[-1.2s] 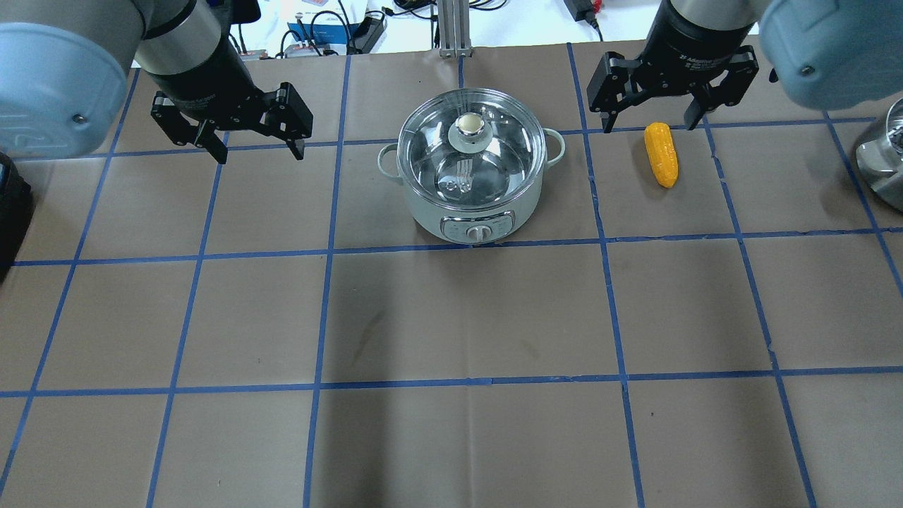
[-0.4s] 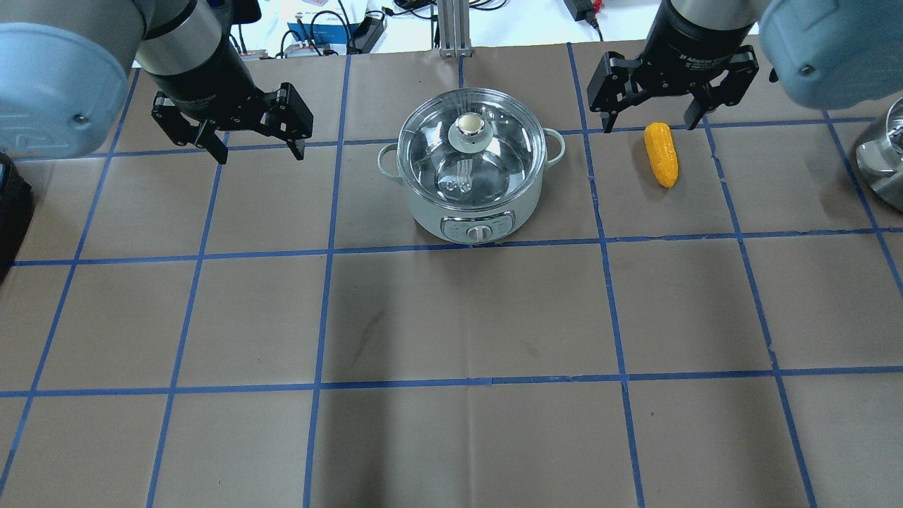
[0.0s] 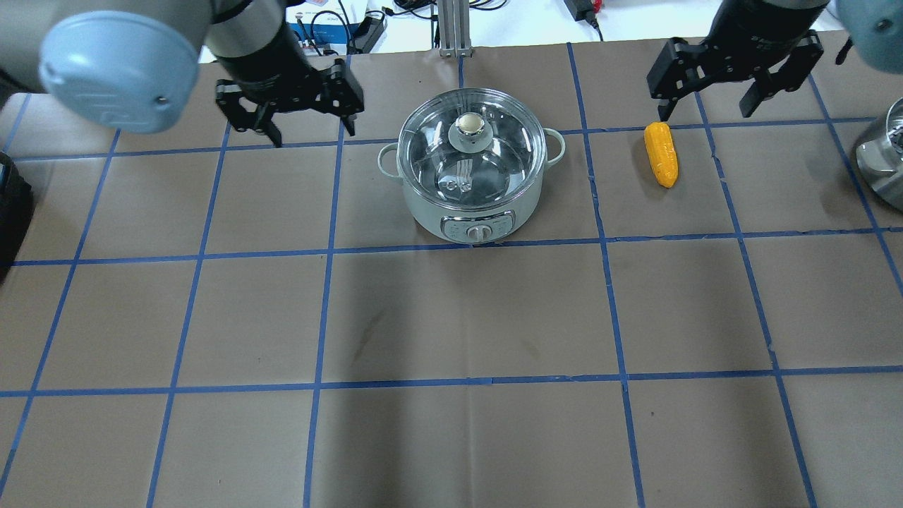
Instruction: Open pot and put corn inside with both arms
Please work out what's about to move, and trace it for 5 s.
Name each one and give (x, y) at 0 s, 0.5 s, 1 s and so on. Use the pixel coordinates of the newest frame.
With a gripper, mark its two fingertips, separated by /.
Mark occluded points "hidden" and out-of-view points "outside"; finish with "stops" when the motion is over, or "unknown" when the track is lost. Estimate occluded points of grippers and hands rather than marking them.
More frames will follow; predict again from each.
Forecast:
glass pot lid: (471, 145) (471, 145) (471, 145) (471, 145) (471, 145) (461, 139) (395, 113) (302, 125) (257, 175) (268, 190) (268, 190)
yellow corn cob: (660, 154) (660, 154) (660, 154) (660, 154) (663, 151) (662, 135) (610, 105) (520, 129) (466, 164) stops
robot's left gripper: (305, 138)/(370, 126) (433, 114)/(491, 99) (457, 128)/(511, 116) (444, 127)/(498, 119) (443, 135)/(497, 128) (455, 133)/(484, 129) (368, 90)/(398, 87) (246, 117)/(275, 116) (236, 163)/(262, 161) (229, 169)/(275, 166) (235, 147)/(288, 142)
robot's right gripper: (674, 114)/(748, 111) (693, 102)/(753, 100) (663, 125)/(711, 120) (644, 142)/(687, 140) (648, 148)/(670, 147) (657, 128)/(676, 128) (586, 90)/(608, 90) (470, 121)/(491, 122) (457, 156)/(477, 155) (454, 152)/(494, 150) (472, 115)/(530, 114)

